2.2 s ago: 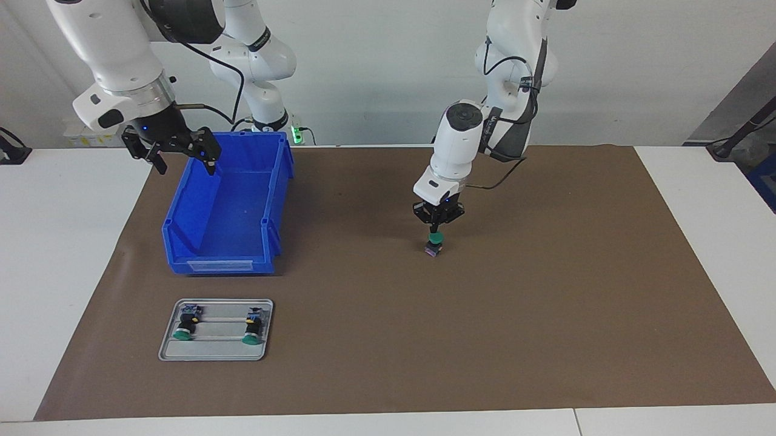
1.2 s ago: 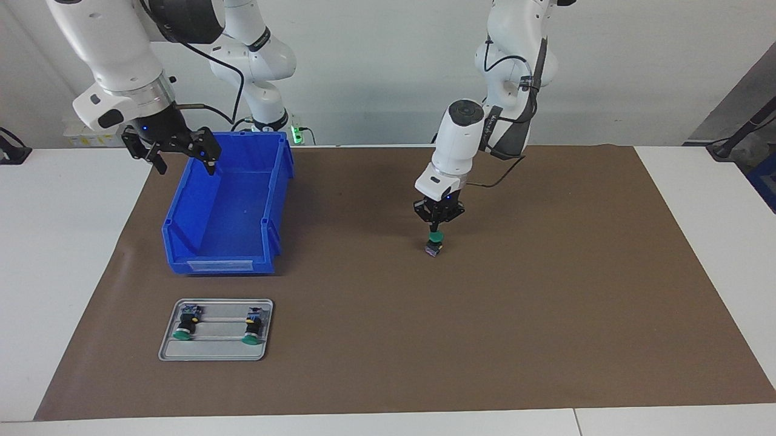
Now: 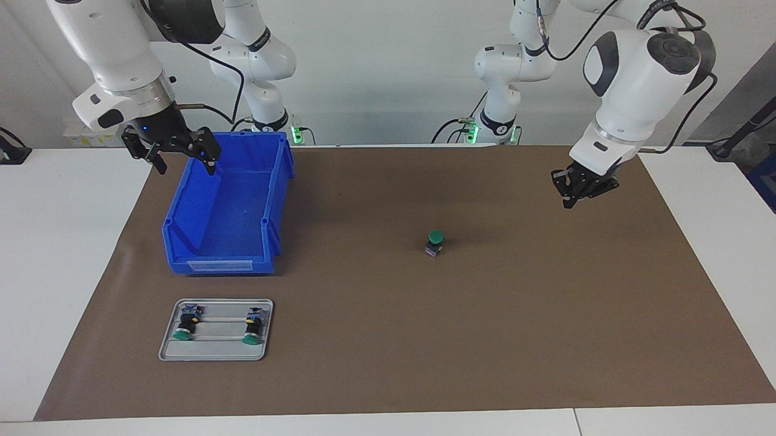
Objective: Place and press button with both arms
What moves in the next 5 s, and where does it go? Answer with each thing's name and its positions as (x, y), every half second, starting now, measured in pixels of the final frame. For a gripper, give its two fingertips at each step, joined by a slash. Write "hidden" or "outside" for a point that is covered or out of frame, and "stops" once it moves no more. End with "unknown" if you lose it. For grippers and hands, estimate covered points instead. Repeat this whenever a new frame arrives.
green push button: (434, 245) (434, 245) (434, 245) (434, 245) (434, 245) (434, 245) (434, 245) (433, 245) (432, 244) (386, 241) (308, 236)
robot's left gripper: (566, 207)/(566, 207) (574, 163)/(589, 163) (561, 176)/(601, 177) (556, 184)/(598, 185) stops
robot's right gripper: (165, 170)/(210, 172) (180, 176)/(223, 179) (283, 182)/(321, 191) (369, 209)/(402, 221) (410, 226)/(443, 235) (421, 238)/(453, 245) (420, 243)/(452, 250) (420, 245)/(448, 251) (426, 249)/(441, 252) (404, 240)/(421, 244) (304, 239)/(323, 244)

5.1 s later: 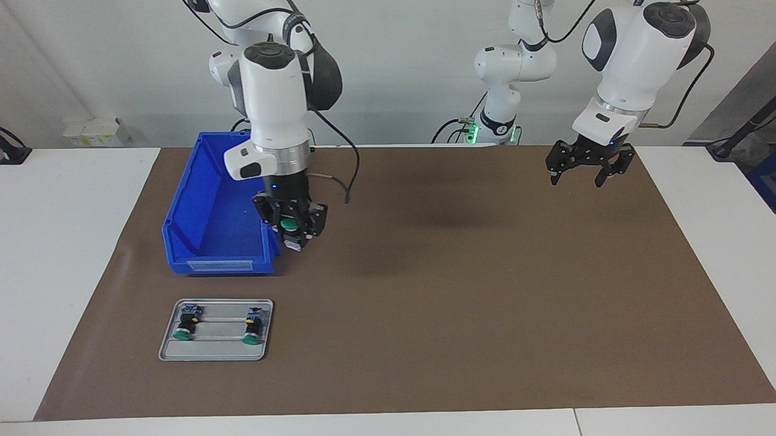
green push button: (291, 235) (224, 227) (222, 223) (224, 222) (227, 230) (230, 232) (233, 232) stops
robot's right gripper: (283, 240)/(303, 245) (217, 231)/(235, 235) (229, 226)/(245, 227) (223, 233)/(238, 234) (226, 238)/(240, 239) (223, 236)/(246, 237) (215, 229)/(246, 230) (169, 190)/(206, 193) (165, 165)/(209, 170) (177, 166)/(221, 169) (165, 158)/(211, 160)

